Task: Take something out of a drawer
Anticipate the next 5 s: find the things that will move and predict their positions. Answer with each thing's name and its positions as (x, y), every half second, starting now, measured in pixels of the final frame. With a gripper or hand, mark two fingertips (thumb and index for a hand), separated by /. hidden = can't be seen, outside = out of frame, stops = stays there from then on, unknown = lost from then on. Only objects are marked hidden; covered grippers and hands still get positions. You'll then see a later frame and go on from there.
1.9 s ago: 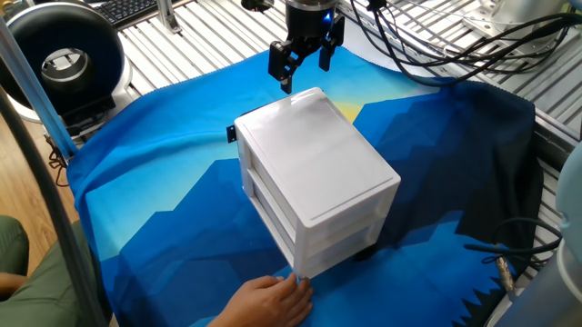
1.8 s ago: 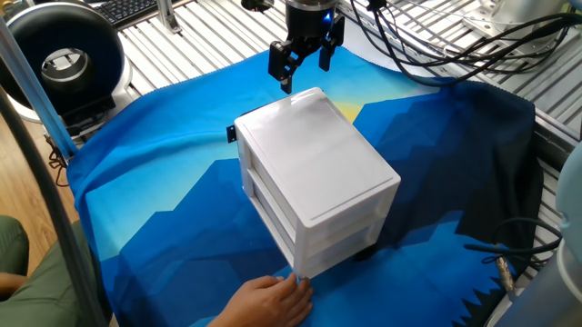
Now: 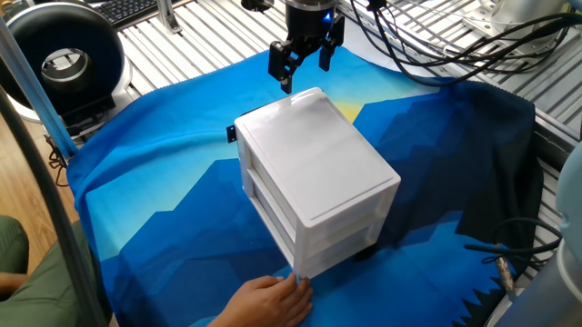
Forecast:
hand on the left: (33, 278)/(36, 287) (33, 278)/(36, 287) (35, 274)/(38, 283) (39, 268)/(43, 277) (42, 261)/(46, 269) (43, 257)/(47, 264) (42, 254)/(46, 261) (41, 253)/(44, 261) (33, 266)/(25, 275) (15, 262)/(9, 273) outside
gripper: (282, 88)/(317, 69) (282, 88)/(317, 69) (282, 88)/(317, 69) (282, 88)/(317, 69) (303, 81)/(304, 81) (313, 74)/(313, 73) (311, 70)/(311, 70) (293, 76)/(293, 75) (288, 91)/(288, 90) (290, 96)/(290, 95) (290, 96)/(290, 96)

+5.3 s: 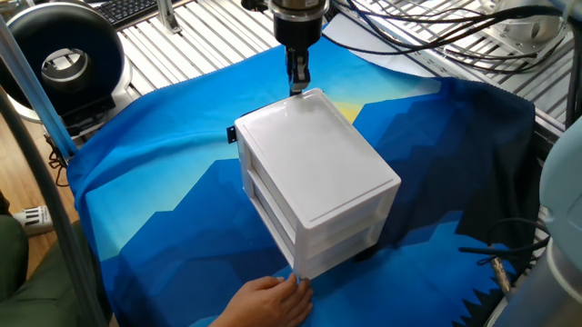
hand on the right: (281, 281)/(296, 276) (282, 281)/(296, 276) (283, 280)/(301, 279) (284, 278)/(307, 278) (284, 279)/(309, 276) (285, 282)/(309, 276) (285, 281)/(309, 276) (284, 280)/(309, 276) (287, 268)/(315, 267) (302, 219)/(341, 219) (303, 214)/(346, 213)
hand on the left: outside outside outside outside outside outside outside outside (35, 254)/(43, 268) (26, 273)/(40, 280) (31, 276)/(44, 283)
gripper: (289, 99)/(289, 98) (286, 102)/(286, 102) (292, 93)/(292, 93) (305, 70)/(305, 69) (305, 63)/(305, 63) (302, 63)/(302, 63) (297, 65)/(297, 65) (295, 71)/(295, 71) (307, 65)/(306, 65) (297, 73)/(297, 73) (282, 83)/(282, 82)

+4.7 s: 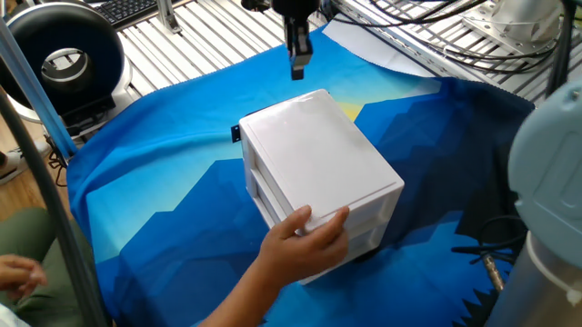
white drawer with black handle: (317, 171) (317, 171) (317, 171) (317, 171) (316, 168) (314, 165) (312, 162) (307, 154) stops
hand on the right: (308, 209)/(346, 209) (299, 218)/(346, 215) (297, 230)/(316, 236) (297, 231)/(316, 238) (297, 231)/(316, 240) stops
hand on the left: (30, 274)/(45, 281) (31, 278)/(44, 284) (23, 287)/(36, 292) (17, 290)/(27, 296) (34, 292)/(42, 297) (56, 294)/(63, 297) (71, 294)/(76, 297) (70, 286)/(74, 295) stops
gripper: (290, 77)/(290, 77) (280, 86)/(280, 86) (279, 96)/(279, 95) (280, 103)/(280, 102) (281, 107)/(281, 107) (279, 109)/(278, 108) (274, 102)/(274, 101) (272, 95)/(272, 94) (270, 88)/(270, 87) (271, 95)/(271, 94) (272, 93)/(272, 93)

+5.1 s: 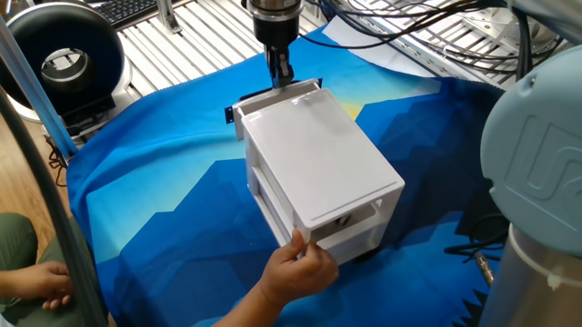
white drawer with black handle: (307, 153) (307, 154) (306, 154) (304, 151) (300, 145) (300, 146) (299, 146) (298, 144) (290, 135) (285, 128) (285, 128)
gripper: (273, 93)/(272, 93) (272, 94)/(272, 94) (269, 96)/(269, 95) (267, 93)/(267, 92) (265, 86)/(265, 86) (265, 86)/(265, 85) (265, 88)/(265, 87) (260, 86)/(259, 85) (252, 79)/(252, 79) (246, 66)/(246, 66) (242, 61)/(242, 60)

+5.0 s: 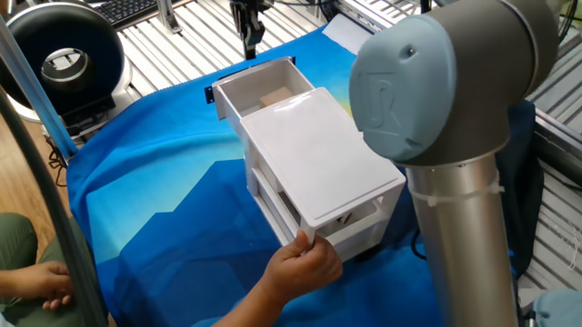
hand on the left: (70, 283)/(73, 293) (70, 283)/(73, 293) (93, 221)/(103, 208) (261, 106)/(285, 84) (263, 109)/(292, 92) (263, 109)/(294, 95) (252, 114)/(278, 104) (204, 152)/(220, 146) (155, 190)/(162, 188) (142, 203)/(146, 205) (141, 205)/(146, 207)
gripper: (244, 57)/(244, 57) (240, 41)/(240, 40) (231, 34)/(242, 26) (233, 35)/(252, 25) (235, 38)/(253, 29) (232, 35)/(233, 34) (235, 39)/(235, 39) (233, 33)/(234, 33) (219, 30)/(230, 28) (226, 32)/(258, 22) (237, 46)/(274, 28)

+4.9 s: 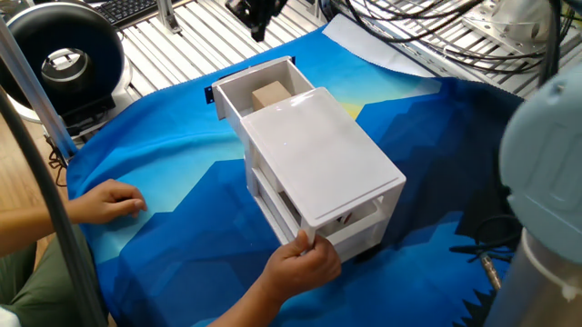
white plastic drawer cabinet: (319, 183) (319, 183) (319, 183) (326, 164) (328, 157) stops
white drawer with black handle: (285, 128) (285, 128) (285, 128) (290, 116) (294, 111) stops
small brown block: (272, 99) (272, 99) (272, 99) (277, 88) (281, 84) stops
hand on the right: (302, 232)/(318, 237) (302, 232)/(318, 237) (294, 219)/(318, 234) (307, 202)/(327, 214) (312, 196)/(330, 209) (311, 199)/(330, 209) (311, 202)/(330, 209) stops
gripper: (233, 40)/(269, 25) (238, 54)/(274, 36) (237, 68)/(273, 51) (236, 81)/(266, 67) (238, 90)/(267, 77) (246, 97)/(274, 82) (248, 98)/(275, 82) (253, 97)/(279, 79) (261, 93)/(285, 73) stops

